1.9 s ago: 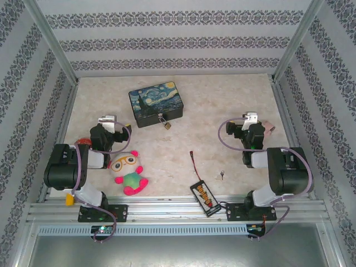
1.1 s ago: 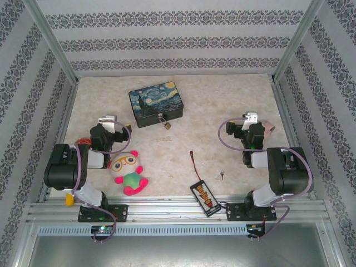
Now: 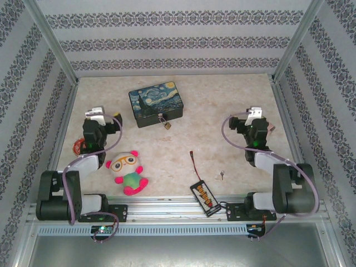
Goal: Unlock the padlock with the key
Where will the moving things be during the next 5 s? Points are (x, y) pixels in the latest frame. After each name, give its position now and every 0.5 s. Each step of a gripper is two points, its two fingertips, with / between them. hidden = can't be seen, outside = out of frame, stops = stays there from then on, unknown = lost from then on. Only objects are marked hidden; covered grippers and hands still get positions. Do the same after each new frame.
Starry Night metal box: (156, 104) (156, 104) (157, 103) (159, 102) (163, 103) (178, 110) (180, 114) (178, 114) (176, 113) stops
brass padlock: (166, 124) (166, 124) (166, 124) (166, 123) (168, 124) (176, 132) (179, 138) stops
robot's left gripper: (97, 116)/(116, 114) (104, 106)/(119, 97) (130, 111)/(142, 103) (136, 110)/(146, 105) (139, 106)/(146, 102) (157, 110)/(164, 108) (158, 120)/(165, 117) (155, 118)/(162, 115) (153, 117)/(161, 114) (147, 112)/(164, 106) (135, 111)/(152, 105)
robot's right gripper: (235, 115)/(254, 116) (226, 101)/(244, 106) (183, 98)/(198, 101) (171, 96)/(182, 100) (174, 96)/(182, 98) (193, 105)/(201, 109) (195, 113)/(204, 116) (189, 107)/(200, 110) (187, 107)/(199, 111) (186, 110)/(202, 114) (209, 128)/(223, 129)

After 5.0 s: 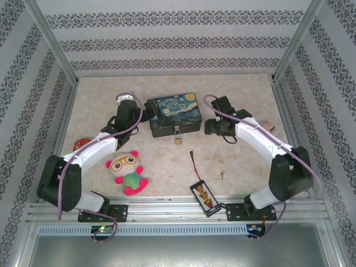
small silver key: (222, 175) (222, 175) (222, 175) (223, 175) (222, 173) (217, 156) (211, 135) (206, 122) (203, 118) (202, 116) (201, 116)
robot's left gripper: (135, 111)/(152, 105) (133, 109)/(150, 104) (136, 112)/(153, 107) (136, 112)/(153, 107) (136, 112)/(153, 107) (134, 111)/(151, 107) (148, 109)/(164, 111) (186, 121)/(195, 133) (197, 118)/(204, 129) (201, 116)/(205, 122) (202, 117)/(203, 120)
robot's right gripper: (209, 129)/(223, 130) (222, 169)/(231, 170) (221, 172)/(227, 173) (222, 171)/(225, 172) (222, 169)/(222, 169) (218, 154)/(218, 154) (211, 130)/(211, 130) (206, 117)/(206, 117) (202, 112)/(202, 112) stops

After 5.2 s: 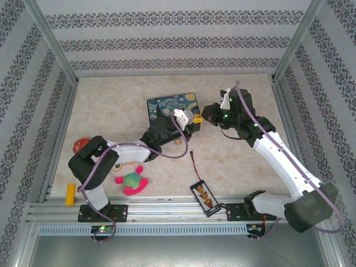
small silver key: (201, 117) (196, 127) (191, 135) (189, 137) (188, 137) (188, 137) (187, 136) (186, 136) (186, 131) (194, 117) (194, 113)
robot's left gripper: (203, 118)/(203, 119) (196, 126)/(196, 126) (190, 136)/(190, 136) (188, 140)/(188, 140) (187, 139)/(187, 139) (187, 138)/(187, 138) (187, 138)/(187, 138) (186, 138)/(186, 138) (181, 133)/(182, 145) (171, 116)/(178, 125) (182, 109)/(185, 117)
robot's right gripper: (201, 113)/(201, 113) (204, 111)/(208, 112) (193, 127)/(196, 125) (187, 133)/(190, 131) (187, 135)/(189, 133) (187, 137)/(189, 135) (186, 137)/(189, 134) (187, 136)/(187, 136) (189, 131)/(189, 131) (196, 120)/(196, 120) (196, 115)/(196, 115)

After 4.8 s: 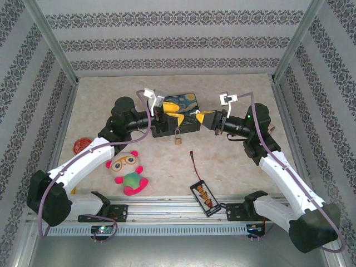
small silver key: (195, 113) (193, 113) (191, 112) (191, 112) (189, 114) (181, 119) (180, 123) (180, 123) (181, 122) (182, 120) (184, 119)
robot's left gripper: (179, 108)/(183, 117) (186, 112)/(188, 117) (188, 112)/(188, 114) (188, 112)/(189, 113) (189, 114)/(189, 114) (178, 118)/(178, 118) (178, 123)/(178, 123) (177, 124)/(177, 124) (177, 124)/(177, 124) (176, 124)/(176, 124) (164, 104)/(177, 121)
robot's right gripper: (197, 116)/(197, 116) (194, 115)/(195, 115) (193, 116)/(193, 116) (192, 116)/(192, 116) (193, 117)/(194, 115) (200, 122)/(203, 118) (185, 127)/(187, 125) (181, 124)/(182, 122) (179, 125)/(180, 124) (179, 125)/(179, 125) (189, 119)/(189, 119)

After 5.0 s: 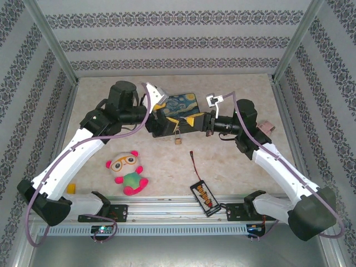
small silver key: (183, 118) (197, 125) (210, 132) (220, 136) stops
robot's left gripper: (166, 106)/(178, 123) (160, 103)/(180, 112) (159, 131)/(177, 132) (167, 138)/(184, 137) (172, 138)/(186, 138) (174, 136)/(183, 136) stops
robot's right gripper: (188, 119)/(188, 119) (203, 123)/(203, 123) (215, 135)/(215, 135) (221, 140)/(222, 140) stops

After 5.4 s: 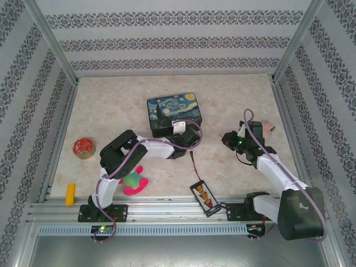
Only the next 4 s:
small silver key: (222, 136) (217, 141) (209, 143) (205, 141) (204, 141) (203, 140) (201, 139) stops
robot's left gripper: (176, 136)/(181, 136) (183, 137)/(188, 136) (191, 134)/(196, 132) (192, 135)/(196, 133) (193, 134)/(197, 131) stops
robot's right gripper: (223, 138)/(223, 138) (220, 144)/(220, 144) (210, 145)/(210, 145) (206, 146)/(206, 146) (205, 144)/(205, 144) (204, 142)/(204, 142) (202, 141)/(202, 141) stops

